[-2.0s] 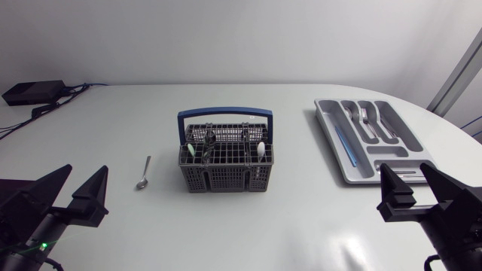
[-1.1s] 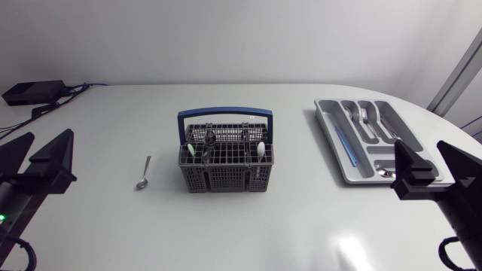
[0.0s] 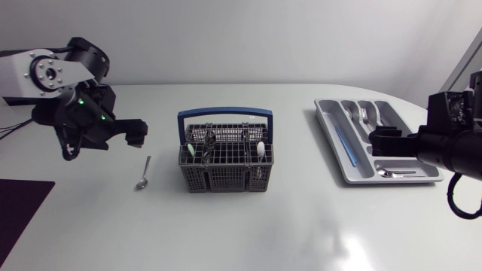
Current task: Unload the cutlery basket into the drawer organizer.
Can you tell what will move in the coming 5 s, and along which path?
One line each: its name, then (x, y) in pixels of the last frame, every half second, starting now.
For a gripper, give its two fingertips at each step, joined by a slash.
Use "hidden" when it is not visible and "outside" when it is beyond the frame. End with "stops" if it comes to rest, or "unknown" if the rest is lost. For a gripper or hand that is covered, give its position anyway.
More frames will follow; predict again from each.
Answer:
small metal spoon: (144, 174) (144, 174) (144, 174) (144, 174) (146, 166) (150, 153) (154, 140) (179, 169) (209, 209) (239, 249) (246, 256)
robot's left gripper: (109, 152)/(144, 151) (123, 171)/(154, 170) (130, 180)/(155, 179) (139, 176)/(151, 175) (143, 178)/(145, 178) (131, 163)/(131, 163) (149, 142)/(150, 142) (194, 187)/(195, 188) (225, 237)/(225, 238) (234, 262)/(234, 263) (239, 264)/(239, 265)
robot's right gripper: (365, 139)/(406, 141) (359, 149)/(398, 151) (356, 154)/(395, 155) (355, 158)/(393, 159) (356, 158)/(394, 158) (351, 161)/(388, 161) (347, 174)/(381, 167) (330, 193)/(354, 166) (298, 258)/(304, 204) outside/(275, 230) (262, 269)/(261, 249)

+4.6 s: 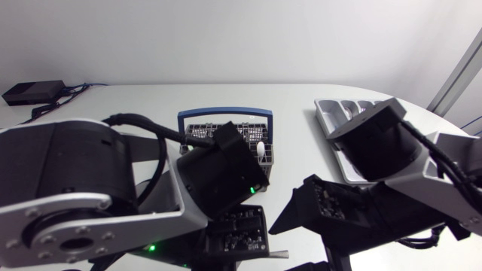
small metal spoon: (246, 257) (246, 256) (246, 256) (261, 254) (311, 230) (354, 201) (388, 177) (401, 168) (401, 168) (398, 169) (395, 171)
robot's left gripper: (235, 263)/(235, 264) (239, 264)/(239, 265) (239, 262)/(239, 266) (231, 198)/(241, 244) (206, 145)/(231, 178) (194, 141)/(221, 167) (187, 144)/(215, 170) (183, 142)/(212, 169) (173, 145)/(204, 173) (158, 142)/(190, 165) (159, 150)/(192, 166)
robot's right gripper: outside/(269, 236) (260, 266)/(260, 254) (259, 263)/(259, 260) (273, 264)/(273, 262) (331, 229)/(331, 227) (371, 205)/(371, 204) (405, 180)/(405, 179) (417, 171)/(417, 170) (410, 166)/(409, 157) (403, 156)/(411, 131) (356, 155)/(373, 131)

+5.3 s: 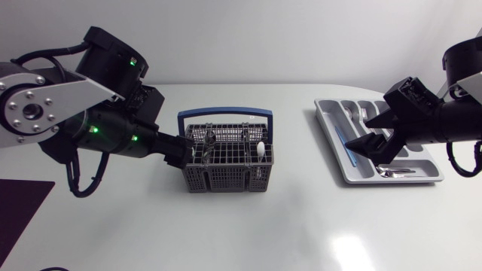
light green plastic spoon: (195, 161) (195, 161) (195, 161) (195, 161) (194, 161) (194, 161) (190, 150) (182, 137) (181, 135) (207, 155) (238, 166)
robot's left gripper: (158, 149)/(192, 161) (164, 158)/(197, 145) (169, 157)/(200, 141) (179, 158)/(196, 150) (186, 158)/(192, 155) (188, 155)/(188, 155) (187, 147)/(188, 147) (180, 132)/(181, 131) (168, 123)/(169, 123) (201, 147)/(201, 147) (231, 153)/(231, 152)
robot's right gripper: (342, 148)/(364, 127) (322, 157)/(348, 136) (308, 173)/(336, 150) (305, 182)/(332, 159) (301, 189)/(328, 165) (298, 194)/(325, 170) (297, 196)/(323, 171) (295, 199)/(321, 173) (292, 195)/(318, 165) (282, 200)/(307, 166) (248, 182)/(271, 151)

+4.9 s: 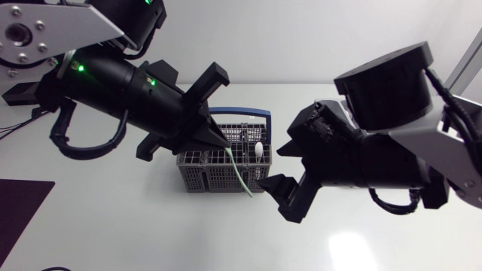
light green plastic spoon: (236, 168) (246, 159) (247, 156) (259, 156) (316, 163) (364, 163) (399, 161) (403, 165) (399, 167) stops
robot's left gripper: (228, 153)/(229, 153) (238, 145)/(238, 145) (239, 144)/(240, 143) (230, 151)/(259, 119) (209, 134)/(243, 102) (180, 144)/(219, 136) (180, 145)/(220, 151) (186, 161)/(223, 177) (188, 162)/(224, 183) (189, 158)/(225, 177) (188, 160)/(219, 170)
robot's right gripper: (254, 186)/(278, 154) (239, 166)/(253, 148) (240, 158)/(242, 156) (244, 161)/(245, 161) (306, 166)/(306, 166) (355, 173)/(355, 173) (395, 164)/(395, 164) (405, 171)/(405, 171) (409, 183)/(405, 162) (394, 167)/(398, 138) (368, 148)/(384, 120)

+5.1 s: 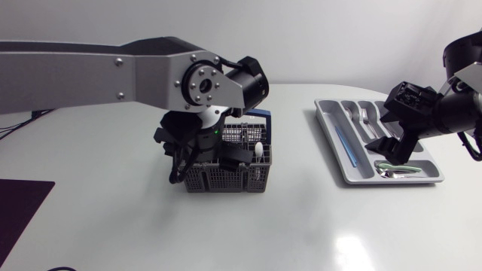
gray cutlery basket with blue handle: (224, 154) (224, 154) (224, 154) (225, 152) (226, 150) (230, 153) (231, 155) (233, 156) stops
white plastic spoon: (258, 160) (258, 160) (258, 160) (259, 156) (260, 152) (264, 158) (266, 161) hidden hidden (269, 160) (269, 160)
robot's left gripper: (189, 162)/(218, 171) (192, 162)/(212, 166) (195, 159)/(210, 162) (197, 157)/(204, 158) (199, 152)/(200, 152) (204, 153)/(204, 153) (206, 155)/(206, 155) (211, 159)/(211, 159) (213, 159)/(214, 160) (204, 147)/(229, 162) (174, 150)/(212, 161)
robot's right gripper: (363, 151)/(379, 123) (344, 164)/(361, 134) (335, 167)/(352, 136) (329, 175)/(346, 145) (329, 178)/(346, 148) (330, 180)/(347, 150) (330, 182)/(347, 152) (330, 185)/(347, 155) (330, 187)/(347, 157) (329, 186)/(346, 155) (303, 169)/(328, 142)

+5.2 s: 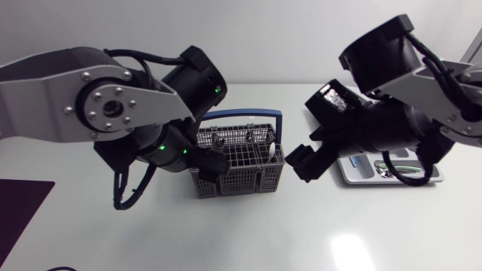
small metal spoon: (217, 156) (217, 156) (217, 156) (217, 156) (217, 156) (215, 156) (220, 159) (222, 157) (226, 143) (306, 145) (386, 147)
robot's left gripper: (173, 164)/(208, 176) (161, 177)/(192, 190) (161, 180)/(190, 193) (165, 183)/(191, 194) (166, 183)/(192, 195) (167, 182)/(194, 193) (172, 180)/(198, 192) (177, 181)/(204, 193) (178, 181)/(205, 191) (200, 165)/(232, 173) (234, 158)/(269, 165)
robot's right gripper: (284, 164)/(311, 140) (244, 154)/(274, 137) (224, 167)/(257, 163) (207, 163)/(238, 164) (208, 160)/(224, 161) (213, 160)/(214, 160) (219, 155)/(219, 155) (226, 144)/(226, 144) (237, 123)/(237, 123) (326, 122)/(326, 122) (399, 146)/(399, 146)

